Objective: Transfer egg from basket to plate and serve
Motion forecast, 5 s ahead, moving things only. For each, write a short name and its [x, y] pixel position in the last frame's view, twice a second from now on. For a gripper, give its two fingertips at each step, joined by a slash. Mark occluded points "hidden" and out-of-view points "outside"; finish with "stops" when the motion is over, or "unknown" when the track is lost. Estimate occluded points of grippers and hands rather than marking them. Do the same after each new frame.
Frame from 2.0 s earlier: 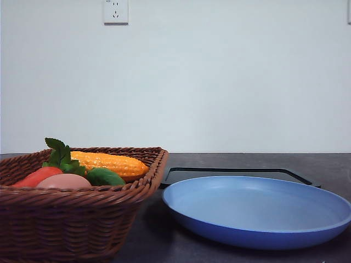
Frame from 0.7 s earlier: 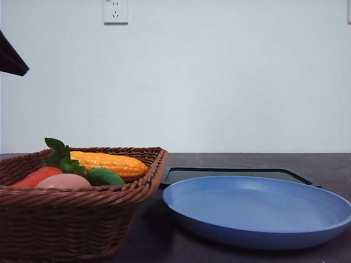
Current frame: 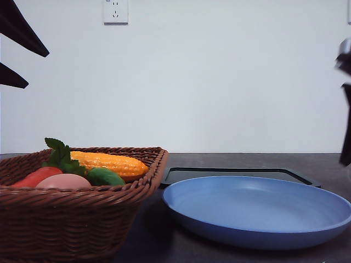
brown egg: [64, 190] [64, 190] [64, 190] [64, 190] [63, 190] [62, 190] [61, 191] [93, 149] [169, 45] [239, 96] [242, 126]
blue plate: [257, 212] [257, 212] [254, 213] [278, 171] [299, 125] [299, 125] [299, 124] [293, 126] [279, 130] [261, 142] [259, 145]
robot's left gripper: [30, 80]/[44, 58] [30, 80]/[44, 58] [30, 80]/[44, 57] [37, 85]/[56, 55] [68, 134]/[91, 122] [69, 197]/[92, 194] [67, 207]/[79, 206] [76, 191]/[82, 191] [174, 49]/[179, 44] [248, 86]/[256, 81] [246, 132]/[274, 122]
robot's right gripper: [347, 161]/outside [315, 203]/[330, 211] [317, 210]/[317, 210] [346, 163]/[346, 163] outside outside outside outside [344, 127]/[344, 127] [323, 138]/[323, 138] [323, 138]/[323, 138]

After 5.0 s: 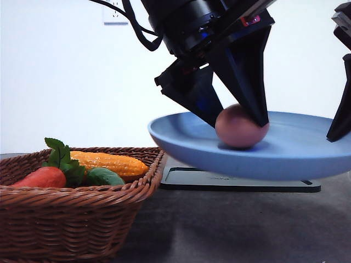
brown egg: [242, 126] [239, 131] [232, 162] [222, 160] [216, 163] [214, 165] stops
blue plate: [259, 145] [263, 153] [269, 172] [248, 163] [234, 167] [232, 169] stops
robot's left gripper: [246, 132]/[274, 122] [237, 106]/[272, 89] outside outside outside outside outside outside [30, 20]/[30, 20] outside outside
robot's right gripper: [323, 138]/[323, 138] [334, 145]/[334, 145] [340, 181]/[340, 181] [295, 154]/[295, 154] [272, 171]/[272, 171] [267, 170]/[277, 177] [290, 139]/[296, 143] [288, 77]/[288, 77] [294, 57]/[294, 57] [304, 91]/[304, 91] [303, 95]/[303, 95]

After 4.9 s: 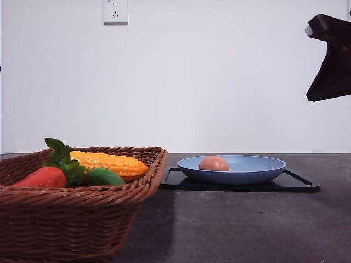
robot's right gripper: [303, 95]/[303, 95] [303, 95]/[303, 95] [303, 95]/[303, 95] [303, 94]/[303, 94] [303, 94]/[303, 94] [303, 94]/[303, 94] outside outside outside outside outside

